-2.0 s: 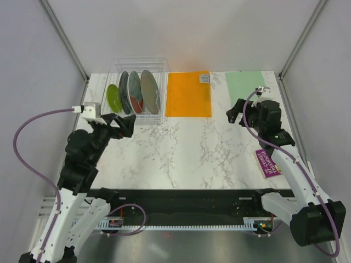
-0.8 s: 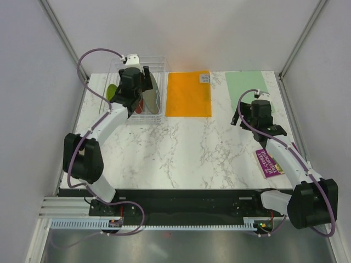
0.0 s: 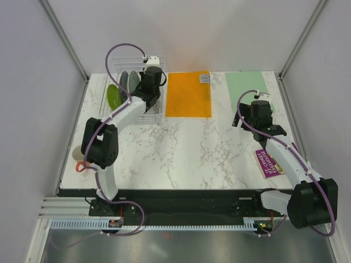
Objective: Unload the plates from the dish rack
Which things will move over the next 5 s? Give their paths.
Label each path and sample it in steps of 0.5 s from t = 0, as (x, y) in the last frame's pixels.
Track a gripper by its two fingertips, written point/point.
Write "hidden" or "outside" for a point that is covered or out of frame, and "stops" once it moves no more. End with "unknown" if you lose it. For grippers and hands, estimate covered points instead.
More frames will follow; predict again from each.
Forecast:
grey-green plate: (150, 92) (155, 84) (158, 103) (181, 137) (192, 132) (195, 129) (199, 133) (201, 140) (199, 143) stops
robot's left gripper: (146, 80)/(146, 80) (145, 63)/(145, 63) (147, 88)/(147, 88) (172, 122)/(172, 122) (181, 118)/(181, 118) (185, 115)/(185, 115) (179, 111)/(189, 111) (152, 106)/(168, 105) (131, 113)/(149, 111) (126, 116)/(145, 113) (118, 97)/(137, 93)
robot's right gripper: (236, 120)/(254, 124) (236, 120)/(254, 124) (222, 115)/(238, 117) (210, 117)/(221, 119) (208, 125)/(215, 126) (212, 128)/(213, 128) (214, 132)/(214, 132) (220, 139)/(220, 140) (215, 141)/(215, 141) (211, 140)/(220, 145) (232, 130)/(248, 134)

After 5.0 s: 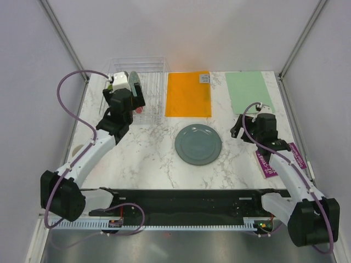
red and teal floral plate: (135, 93) (135, 93) (135, 93) (138, 92) (142, 89) (143, 86) (159, 99) (180, 127) (186, 133) (190, 133) (200, 141)
robot's left gripper: (118, 97)/(137, 93) (127, 78)/(145, 76) (125, 82)/(142, 80) (129, 86)/(130, 86) (133, 86)/(133, 86) (133, 72)/(133, 72) (138, 82)/(138, 82) (168, 129)/(168, 129) (171, 125)/(171, 125) (167, 124)/(174, 123) (134, 120)/(148, 120)
robot's right gripper: (232, 130)/(248, 134) (232, 132)/(249, 136) (231, 132)/(248, 136) (232, 133)/(248, 136) (231, 133)/(247, 137) (230, 134)/(246, 137) (223, 122)/(236, 124) (207, 122)/(217, 123) (198, 129)/(204, 130) (203, 130)/(203, 130) (217, 140)/(217, 140)

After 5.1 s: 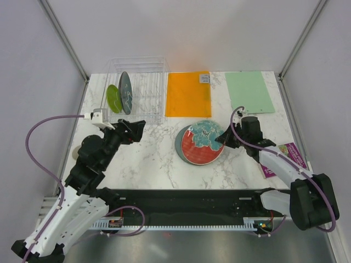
red and teal floral plate: (203, 142) (199, 142) (199, 144) (197, 144) stops
dark blue glossy plate: (125, 93) (125, 93) (125, 93) (125, 93) (125, 93) (125, 93) (125, 93) (127, 93) (128, 89) (137, 87) (155, 105)
robot's left gripper: (130, 121)/(144, 120) (129, 127)/(144, 126) (131, 128)/(147, 127) (132, 128)/(147, 127) (127, 127)/(145, 125) (116, 91)/(137, 90) (113, 83)/(130, 82) (120, 90)/(120, 90) (120, 89)/(120, 89) (117, 77)/(117, 77) (145, 109)/(145, 109)
robot's right gripper: (217, 139)/(217, 139) (210, 141)/(215, 143) (213, 143)/(224, 146) (208, 147)/(219, 147) (210, 145)/(223, 144) (213, 136)/(229, 136) (215, 139)/(231, 137) (217, 136)/(234, 135) (217, 136)/(234, 135) (219, 133)/(235, 132) (203, 125)/(216, 125)

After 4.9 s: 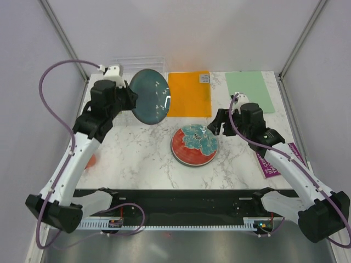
dark blue glossy plate: (150, 96) (172, 129) (178, 126) (195, 135) (200, 138) (194, 143) (198, 144) stops
robot's left gripper: (136, 95)/(136, 95) (157, 127)/(157, 127) (164, 125)/(164, 125) (141, 130)/(153, 127) (128, 133)/(142, 130) (127, 134)/(141, 131) (127, 135)/(141, 131) (122, 130)/(138, 126) (97, 98)/(117, 93) (100, 95)/(116, 93) (104, 98)/(118, 96)
robot's right gripper: (208, 126)/(223, 125) (194, 129)/(204, 129) (193, 132)/(193, 132) (210, 139)/(211, 139) (215, 143)/(215, 143) (207, 146)/(208, 146) (204, 144)/(218, 147) (210, 142)/(226, 143) (211, 137)/(227, 138) stops

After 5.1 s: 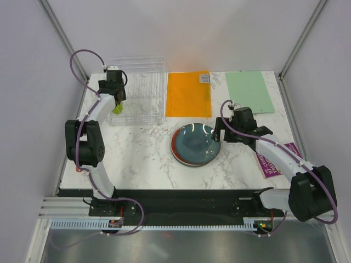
small lime green plate: (114, 99) (115, 100) (115, 98) (115, 86) (138, 100) (162, 118) (174, 126) (177, 130) (184, 133) (193, 135) (197, 139)
robot's left gripper: (106, 98)/(118, 97) (109, 99)/(110, 99) (108, 99)/(108, 99) (100, 83)/(100, 83) (115, 91)/(115, 91) (153, 124)/(153, 124) (160, 127)/(160, 127) (162, 132)/(162, 132) (166, 136)/(166, 135) (145, 140)/(156, 137) (136, 146)/(148, 143)
robot's right gripper: (213, 137)/(229, 137) (214, 136)/(230, 137) (214, 136)/(231, 137) (215, 136)/(231, 136) (213, 129)/(229, 129) (198, 130)/(210, 129) (191, 132)/(204, 131) (189, 133)/(201, 131) (192, 134)/(192, 134) (205, 136)/(205, 136) (208, 140)/(209, 140)

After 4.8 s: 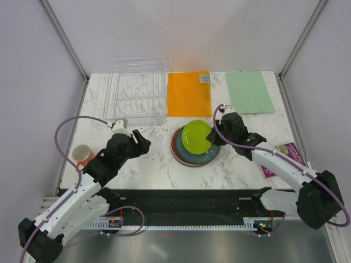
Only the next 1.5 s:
robot's left gripper: (138, 145)/(149, 142) (135, 146)/(147, 143) (131, 146)/(148, 142) (122, 132)/(141, 129)
robot's right gripper: (208, 138)/(208, 138) (203, 141)/(212, 141) (208, 139)/(226, 139) (229, 127)/(250, 127)

